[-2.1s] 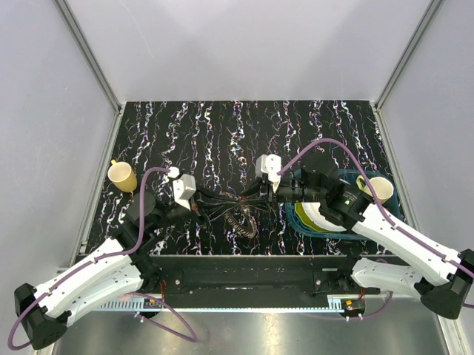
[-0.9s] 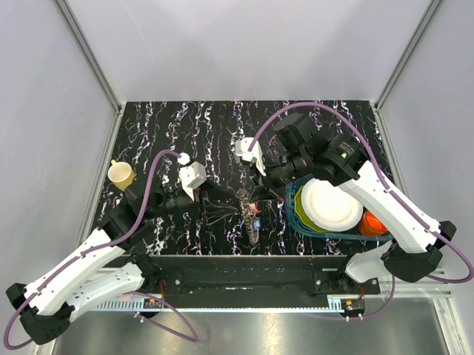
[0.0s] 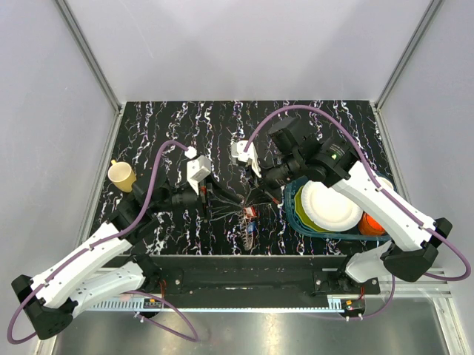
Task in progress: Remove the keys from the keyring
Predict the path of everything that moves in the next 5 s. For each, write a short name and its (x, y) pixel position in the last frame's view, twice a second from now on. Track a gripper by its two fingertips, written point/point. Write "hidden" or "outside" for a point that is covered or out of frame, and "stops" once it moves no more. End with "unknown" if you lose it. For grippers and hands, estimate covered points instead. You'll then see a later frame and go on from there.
large metal keyring with wire loops: (247, 222) (244, 221) (239, 218) (242, 220) (239, 214) (231, 207) (230, 203) (231, 201) (233, 199) (230, 200) (232, 203)
key with red tag: (250, 212) (252, 210) (252, 209) (250, 210) (243, 205) (237, 193) (233, 187) (235, 185) (237, 184) (235, 186) (234, 189)
key with blue tag: (250, 227) (248, 226) (246, 223) (248, 226) (246, 221) (240, 215) (237, 211) (238, 208) (240, 206) (240, 205) (244, 210)
robot's left gripper: (243, 202)/(244, 207) (241, 202)/(242, 210) (241, 205)/(242, 209) (244, 208)/(244, 208) (239, 205)/(239, 205) (232, 194)/(232, 194) (227, 188)/(227, 188) (230, 187)/(230, 187) (229, 183)/(229, 183) (227, 180)/(227, 180) (228, 186)/(228, 186)
robot's right gripper: (244, 204)/(244, 204) (244, 203)/(244, 203) (243, 202)/(243, 202) (244, 204)/(244, 204) (245, 201)/(246, 192) (242, 197)/(245, 182) (235, 195)/(238, 176) (234, 195)/(234, 185) (234, 190)/(235, 184) (234, 188)/(235, 182) (246, 184)/(250, 173)

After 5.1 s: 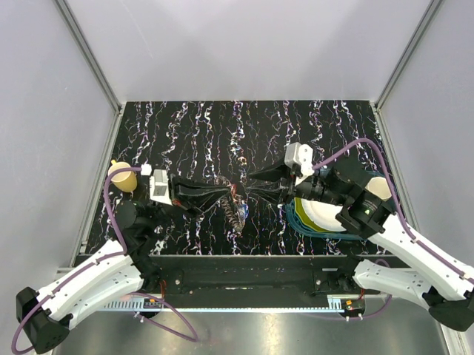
large metal keyring with wire loops: (232, 204) (232, 208) (231, 210) (231, 211) (232, 211) (239, 208) (243, 218) (246, 223) (246, 222) (243, 221) (240, 221)
key with red tag: (234, 190) (235, 196) (234, 198) (233, 199) (235, 202) (242, 202) (247, 209) (250, 215) (250, 217) (250, 216) (247, 214)
key with blue tag: (244, 211) (242, 215) (239, 218) (239, 218) (239, 218) (247, 214) (249, 223) (251, 229) (251, 230) (249, 230) (247, 229)
robot's left gripper: (229, 188)/(229, 188) (229, 194)/(229, 194) (229, 195)/(229, 195) (229, 195)/(229, 195) (229, 194)/(229, 194) (217, 183)/(222, 196) (227, 191)/(231, 205) (238, 209)/(239, 215) (242, 210)/(242, 215) (242, 208)/(242, 213) (237, 208)/(238, 214)
robot's right gripper: (245, 187)/(248, 175) (237, 197)/(237, 189) (235, 197)/(235, 190) (232, 195)/(232, 190) (231, 194)/(231, 194) (239, 192)/(239, 192) (246, 205)/(246, 205) (247, 207)/(247, 207) (247, 210)/(247, 210) (247, 209)/(247, 209) (245, 207)/(245, 207)

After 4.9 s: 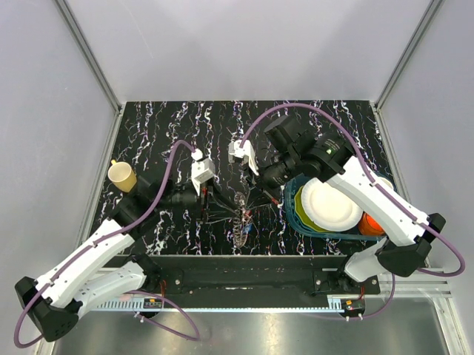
large metal keyring with wire loops: (240, 220) (240, 221) (241, 222) (240, 216) (224, 201) (220, 201) (219, 198) (220, 194) stops
key with red tag: (247, 214) (245, 216) (244, 217) (244, 205) (229, 182) (225, 183) (227, 180) (228, 175) (229, 178) (228, 182) (227, 183)
key with blue tag: (247, 228) (244, 231) (243, 234) (246, 223) (231, 208) (226, 208) (225, 206) (225, 203) (225, 201) stops
robot's left gripper: (238, 208)/(238, 214) (238, 206)/(239, 212) (241, 210)/(241, 210) (238, 200)/(238, 200) (223, 183)/(223, 183) (216, 180)/(216, 180) (217, 179)/(217, 179) (216, 175)/(216, 175) (216, 173)/(216, 173) stops
robot's right gripper: (245, 207)/(245, 207) (242, 209)/(242, 209) (242, 209)/(242, 209) (244, 198)/(249, 181) (244, 186)/(252, 168) (235, 188)/(240, 165) (226, 190)/(230, 168) (228, 180)/(228, 180) (229, 182)/(229, 182) (229, 185)/(229, 185) (229, 187)/(229, 185)

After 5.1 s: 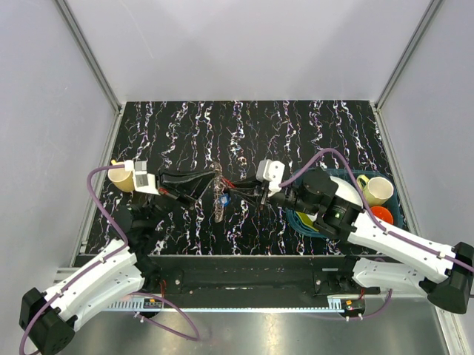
large metal keyring with wire loops: (218, 192) (224, 199) (223, 205) (223, 206) (223, 203) (221, 203) (221, 211) (234, 212) (241, 217) (241, 223) (237, 223)
key with red tag: (227, 183) (226, 190) (228, 194) (227, 198) (226, 197) (226, 197) (230, 201) (241, 209) (246, 214) (248, 218) (247, 220)
key with blue tag: (225, 199) (230, 207) (229, 212) (229, 214) (228, 212) (230, 210) (228, 215) (241, 220) hidden (246, 233) (239, 236)
robot's left gripper: (216, 170)/(216, 170) (220, 179)/(220, 179) (221, 184)/(221, 184) (221, 185)/(221, 185) (220, 185)/(220, 185) (221, 184)/(221, 184) (222, 182)/(222, 187) (215, 176)/(224, 197) (226, 199)/(229, 212) (237, 209)/(237, 217) (241, 211)/(241, 214)
robot's right gripper: (229, 188)/(230, 184) (232, 191)/(236, 177) (233, 185)/(234, 177) (227, 190)/(227, 182) (225, 190)/(225, 183) (222, 189)/(222, 184) (225, 192)/(225, 192) (238, 198)/(238, 198) (242, 210)/(242, 210) stops

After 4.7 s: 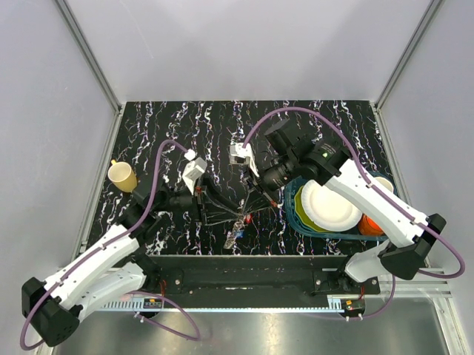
large metal keyring with wire loops: (237, 223) (237, 223) (238, 220) (241, 218) (235, 202) (226, 201) stops
key with red tag: (247, 219) (247, 221) (248, 220) (245, 208) (239, 194) (232, 190) (228, 187) (228, 187) (228, 187) stops
key with blue tag: (239, 234) (239, 237) (237, 236) (248, 225) (233, 216) (229, 213) (223, 211) stops
robot's left gripper: (240, 209)/(240, 216) (241, 210)/(241, 214) (242, 212)/(242, 212) (238, 203)/(238, 203) (231, 192)/(231, 192) (222, 185)/(222, 185) stops
robot's right gripper: (243, 212)/(243, 212) (243, 214)/(243, 214) (243, 215)/(243, 215) (243, 200)/(246, 183) (246, 190)/(254, 169) (239, 195)/(243, 172) (233, 189)/(235, 173) (234, 182)/(236, 169) (229, 185)/(229, 175) (227, 185)/(227, 179) (227, 182)/(227, 182)

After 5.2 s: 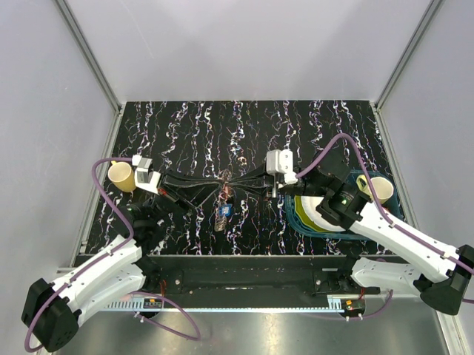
large metal keyring with wire loops: (223, 200) (219, 197) (222, 195) (224, 198) (217, 200) (207, 205) (206, 202) (203, 188) (186, 168) (193, 157) (192, 162)
key with red tag: (226, 190) (224, 193) (227, 192) (233, 182) (238, 166) (245, 159) (246, 167) (248, 163) stops
key with blue tag: (226, 210) (222, 208) (223, 207) (230, 206) (224, 207) (215, 209) (214, 208) (216, 198) hidden hidden hidden
robot's left gripper: (221, 182)/(221, 182) (221, 178)/(221, 178) (221, 178)/(221, 178) (217, 180)/(217, 180) (212, 188)/(212, 188) (207, 190)/(207, 190) (208, 187)/(208, 187) (196, 173)/(196, 173) (179, 157)/(179, 157) (186, 145)/(186, 145) (189, 169)/(189, 168)
robot's right gripper: (226, 183)/(226, 183) (223, 188)/(223, 188) (222, 189)/(222, 189) (233, 173)/(233, 173) (245, 149)/(245, 149) (247, 153)/(247, 153) (248, 160)/(249, 160) (248, 155)/(268, 150) (264, 168)/(285, 158) (264, 173)/(284, 162) (264, 174)/(284, 163)

